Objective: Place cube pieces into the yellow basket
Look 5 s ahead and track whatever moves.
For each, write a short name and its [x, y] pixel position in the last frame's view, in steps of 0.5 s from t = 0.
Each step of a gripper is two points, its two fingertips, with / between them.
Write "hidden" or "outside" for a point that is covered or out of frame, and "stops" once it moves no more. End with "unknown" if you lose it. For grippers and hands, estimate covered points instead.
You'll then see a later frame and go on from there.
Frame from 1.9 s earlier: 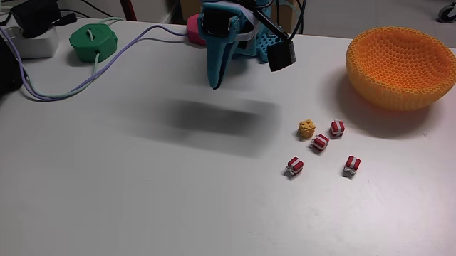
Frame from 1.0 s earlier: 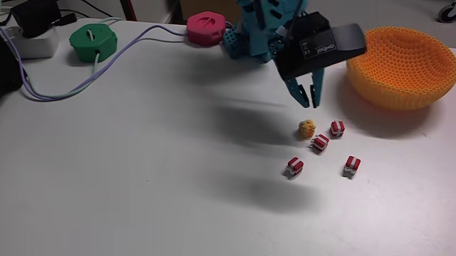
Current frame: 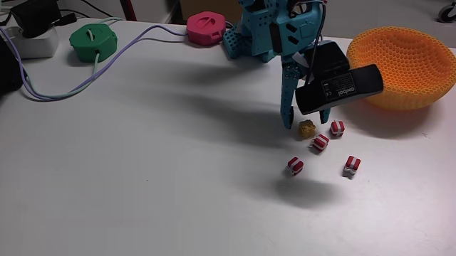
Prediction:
yellow cube piece: [306, 129] [335, 95] [363, 61] [401, 66] [402, 73] hidden hidden hidden hidden hidden hidden
red and white gift cube: [337, 129] [337, 129] [337, 129] [337, 129] [337, 129] [339, 129] [343, 129] [346, 129] stops
teal robot gripper: [289, 129]/[323, 123] [321, 96]/[348, 90] [353, 63]/[372, 58] [356, 59]/[392, 45] [335, 83]/[373, 69] [325, 107]/[355, 96] [332, 117]/[354, 110] [340, 128]/[353, 124] [339, 126]/[355, 122] [337, 125]/[356, 120] [334, 133]/[359, 126]

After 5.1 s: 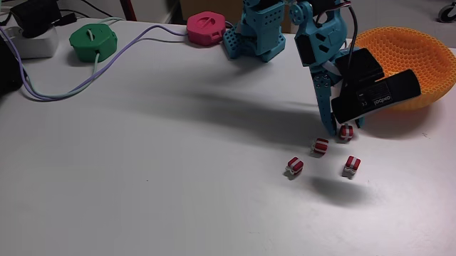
red and white gift cube: [346, 132] [356, 133] [363, 114] [369, 99] [376, 84] [381, 73] stops
red and white gift cube: [321, 146] [321, 146] [321, 146] [321, 146] [321, 146] [322, 146] [326, 145] [331, 145] [347, 124] [379, 71] [396, 51]
teal robot gripper: [333, 135]/[360, 128] [348, 138]/[365, 134] [354, 119]/[371, 114] [334, 123]/[364, 117] [314, 127]/[356, 119] [300, 131]/[350, 122] [310, 138]/[348, 130] [319, 145]/[345, 139] [337, 129]/[356, 122] [369, 77]/[389, 69] [373, 58]/[410, 41]

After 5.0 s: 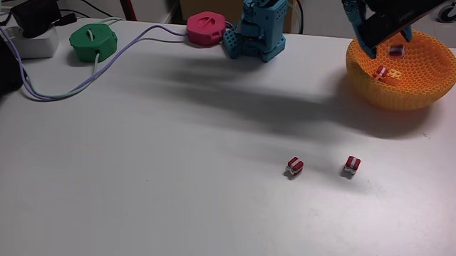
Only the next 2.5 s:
red and white gift cube: [396, 51] [403, 70] stops
red and white gift cube: [295, 166] [295, 166] [295, 166] [305, 162] [315, 158] [323, 155]
teal robot gripper: [373, 58]/[410, 41] [310, 107]/[374, 90] [283, 151]/[333, 144] [294, 156]/[333, 149] [306, 161]/[332, 155] [315, 164]/[332, 160]

